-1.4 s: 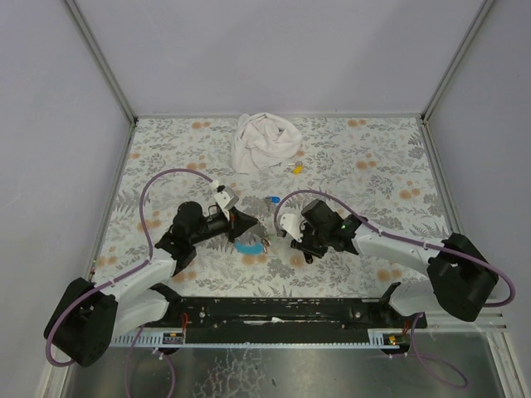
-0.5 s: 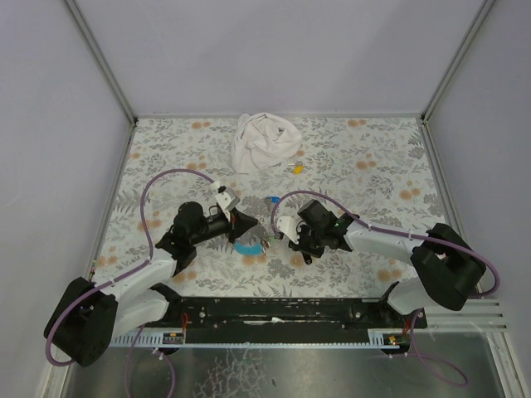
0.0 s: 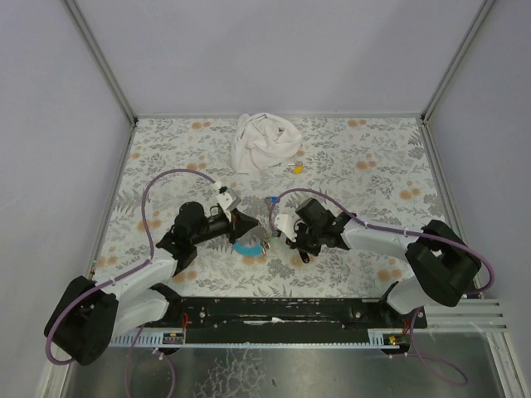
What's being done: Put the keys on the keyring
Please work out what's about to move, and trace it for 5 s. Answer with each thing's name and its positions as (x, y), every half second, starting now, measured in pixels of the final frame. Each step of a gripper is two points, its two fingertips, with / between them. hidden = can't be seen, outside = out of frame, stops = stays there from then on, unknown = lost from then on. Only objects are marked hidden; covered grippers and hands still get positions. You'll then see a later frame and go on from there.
black-headed key: (304, 255) (306, 251) (308, 248) (309, 247) (308, 248) (308, 249) (308, 248) (307, 248) (307, 247) (302, 241) (296, 234)
robot's left gripper: (259, 222)/(259, 222) (259, 222)/(259, 222) (259, 222)/(259, 222) (259, 223)/(259, 223) (259, 223)/(259, 223) (260, 223)/(260, 223) (260, 223)/(260, 223) (260, 223)/(260, 223) (260, 223)/(260, 224) (261, 225)/(261, 225) (265, 230)/(265, 230)
robot's right gripper: (301, 250)/(301, 249) (303, 242)/(303, 242) (313, 241)/(313, 241) (310, 241)/(310, 241) (303, 238)/(307, 232) (305, 244)/(310, 238) (305, 243)/(310, 239) (305, 241)/(309, 239) (307, 240)/(308, 240) (307, 238)/(307, 238) (295, 228)/(295, 228)

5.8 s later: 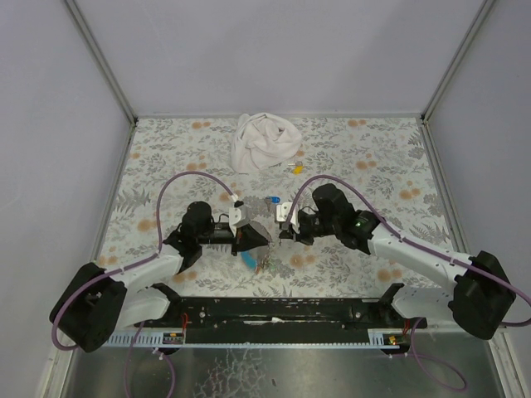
black-headed key: (283, 237) (282, 239) (286, 243) (287, 244) (285, 248) stops
robot's right gripper: (280, 236)/(280, 236) (278, 238)/(278, 238) (284, 242)/(284, 242) (286, 242)/(286, 242) (283, 250)/(283, 250) stops

